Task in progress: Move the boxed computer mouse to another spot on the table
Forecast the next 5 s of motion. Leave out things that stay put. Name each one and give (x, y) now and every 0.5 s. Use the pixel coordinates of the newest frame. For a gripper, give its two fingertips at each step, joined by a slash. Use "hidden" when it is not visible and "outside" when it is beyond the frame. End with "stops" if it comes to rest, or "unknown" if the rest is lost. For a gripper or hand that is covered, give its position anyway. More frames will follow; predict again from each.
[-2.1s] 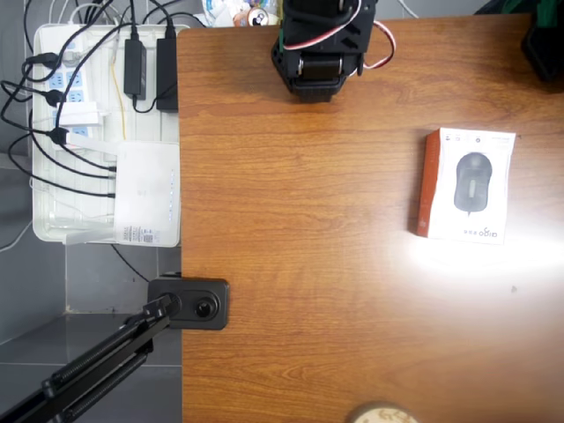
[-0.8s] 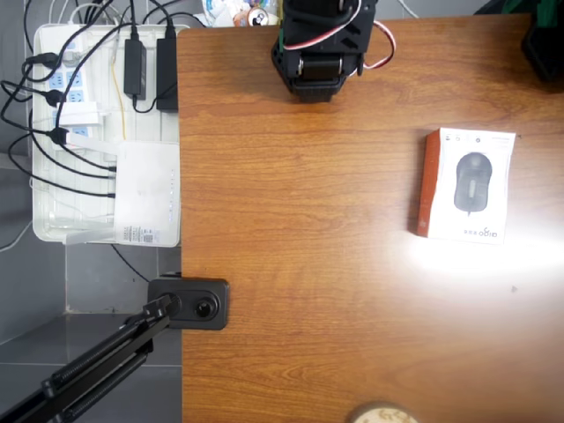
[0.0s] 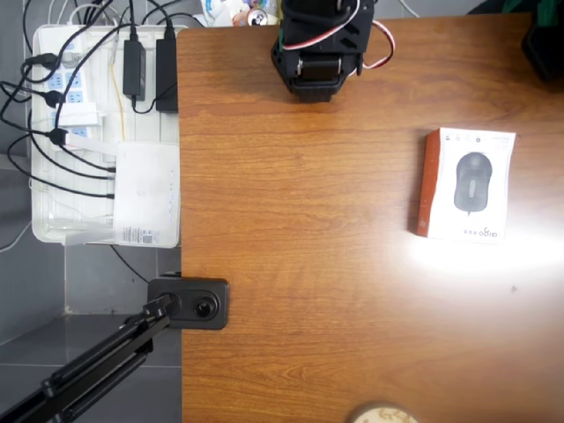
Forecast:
boxed computer mouse: (466, 185) (466, 185) (466, 185) (466, 185) (466, 185) (466, 186) (466, 186) (468, 187) (439, 209) (257, 238) (257, 171)
black robot gripper: outside outside outside outside outside (438, 159)/(524, 202) (432, 151)/(518, 192) (422, 137)/(507, 176) (423, 181)/(482, 194) (289, 273)/(291, 201) (278, 212)/(286, 148)

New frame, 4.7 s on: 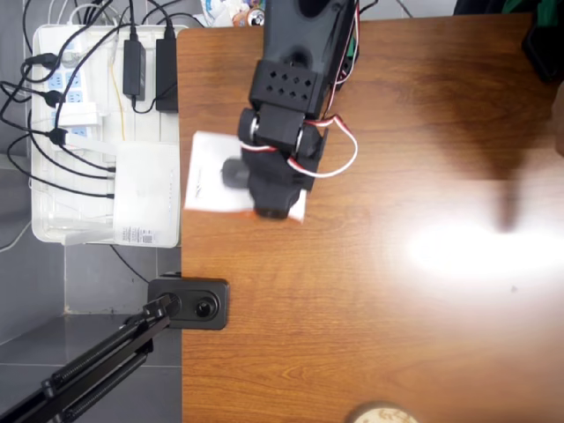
boxed computer mouse: (248, 179) (263, 167) (261, 172) stops
black robot gripper: (271, 218)/(280, 154) (283, 208)/(290, 144) (278, 233)/(289, 161) (271, 300)/(287, 204) (306, 187)/(311, 179) outside outside outside outside outside outside

